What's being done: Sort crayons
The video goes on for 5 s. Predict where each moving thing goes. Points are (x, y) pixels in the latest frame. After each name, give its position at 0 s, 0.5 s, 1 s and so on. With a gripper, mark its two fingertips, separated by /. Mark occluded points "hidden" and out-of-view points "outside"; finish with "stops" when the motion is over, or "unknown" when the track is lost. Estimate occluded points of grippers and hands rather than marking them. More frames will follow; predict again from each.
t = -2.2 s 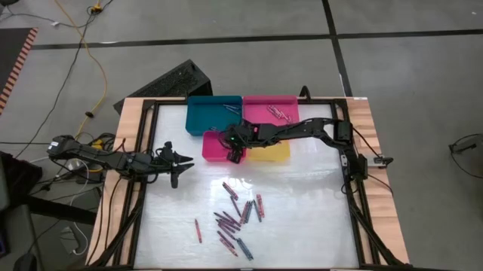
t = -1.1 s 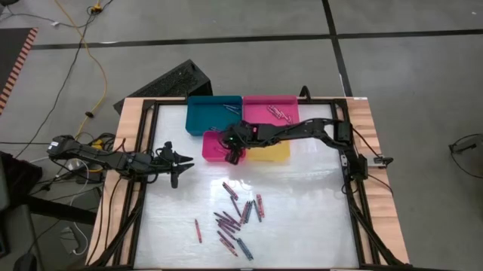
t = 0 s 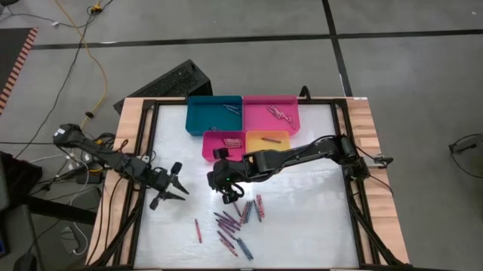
red crayon: (198, 230) (198, 230) (198, 230) (198, 230) (198, 230) (198, 230) (198, 230) (201, 223) (205, 212) (202, 196) (190, 174)
robot's left gripper: (189, 193)/(186, 198) (189, 211)/(185, 215) (197, 225)/(193, 229) (198, 225)/(194, 228) (199, 225)/(194, 228) (199, 224)/(195, 226) (200, 224)/(196, 226) (200, 223)/(199, 223) (204, 213)/(203, 213) (203, 193)/(203, 194) (189, 164)/(189, 165)
robot's right gripper: (211, 179)/(211, 176) (211, 178)/(211, 175) (211, 178)/(211, 175) (215, 178)/(214, 176) (216, 179)/(215, 176) (216, 179)/(216, 176) (216, 179)/(216, 176) (217, 179)/(216, 176) (221, 176)/(221, 173) (220, 174)/(220, 172) (210, 169)/(210, 166)

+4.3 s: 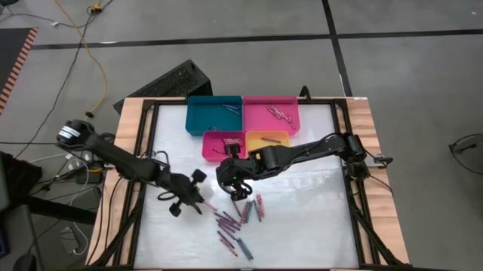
red crayon: (208, 205) (195, 183) (182, 160) (178, 156) (180, 157) (182, 157) (183, 157) hidden hidden hidden hidden
robot's left gripper: (204, 202)/(204, 202) (196, 175)/(196, 176) (181, 157)/(181, 157) (179, 156)/(179, 156) (180, 156)/(180, 156) (184, 156)/(184, 157) (184, 156)/(184, 157) (185, 151)/(185, 155) stops
robot's right gripper: (222, 175)/(222, 172) (213, 173)/(213, 170) (199, 166)/(199, 163) (189, 155)/(189, 150) (186, 160)/(186, 149) (186, 161)/(185, 153) (186, 157)/(186, 157) (196, 159)/(196, 158) (222, 143)/(222, 143) (228, 139)/(228, 138) (233, 138)/(233, 138)

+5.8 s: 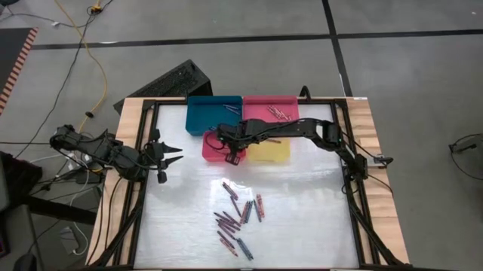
robot's left gripper: (183, 150)/(184, 155) (183, 150)/(184, 155) (184, 155)/(184, 160) (195, 164)/(195, 169) (204, 172)/(204, 177) stops
robot's right gripper: (234, 146)/(234, 145) (233, 152)/(234, 148) (228, 147)/(229, 143) (259, 157)/(260, 152) (276, 169)/(279, 166) (260, 187)/(264, 184) (259, 197)/(263, 194) (258, 202)/(261, 200) (263, 202)/(266, 200) (265, 201)/(266, 201) (264, 197)/(264, 196)

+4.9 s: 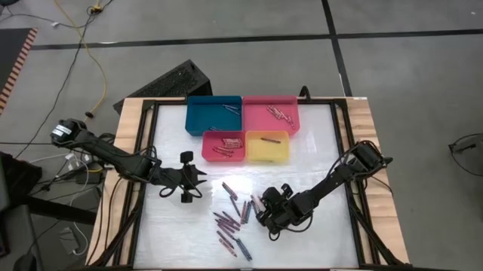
pink crayon: (263, 205) (261, 189) hidden hidden hidden hidden (277, 120) stops
robot's right gripper: (264, 198)/(264, 198) (259, 183)/(259, 183) (257, 151)/(258, 151) (266, 116)/(266, 116) (271, 114)/(271, 113) (272, 115)/(274, 114) (262, 114)/(264, 112) (246, 152)/(247, 148) (229, 184)/(230, 180) (231, 186)/(232, 182) (231, 188)/(231, 184)

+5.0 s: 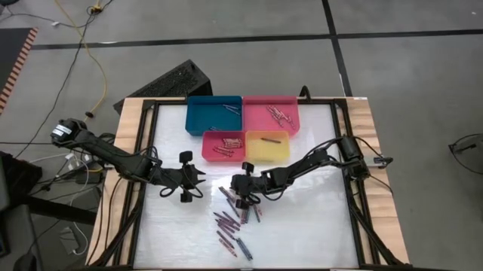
blue crayon: (226, 195) (226, 195) (226, 195) (226, 195) (226, 194) (228, 194) (230, 194) (232, 190) (234, 184) hidden hidden
pink crayon: (229, 193) (229, 193) (229, 193) (229, 193) (229, 193) hidden (253, 181) (257, 184) hidden (257, 184) (257, 184)
robot's right gripper: (231, 188)/(231, 184) (228, 190)/(229, 186) (228, 192)/(229, 188) (225, 198)/(225, 194) (226, 197)/(226, 193) (232, 195)/(232, 191) (234, 193)/(234, 191) (235, 188)/(235, 187) (232, 178)/(232, 177) (223, 155)/(223, 155) (228, 123)/(228, 122)

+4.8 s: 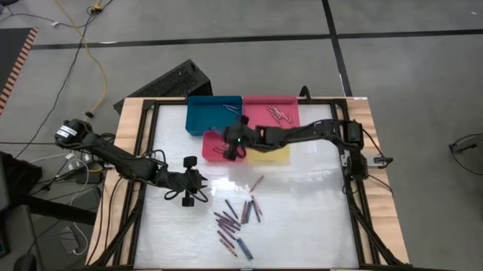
robot's right gripper: (223, 134)/(224, 134) (232, 111)/(232, 111) (228, 109)/(228, 108) (228, 112)/(228, 112) (227, 115)/(229, 113) (225, 121)/(227, 118) (243, 151)/(243, 147) (250, 191)/(248, 187) (256, 194)/(255, 190) stops

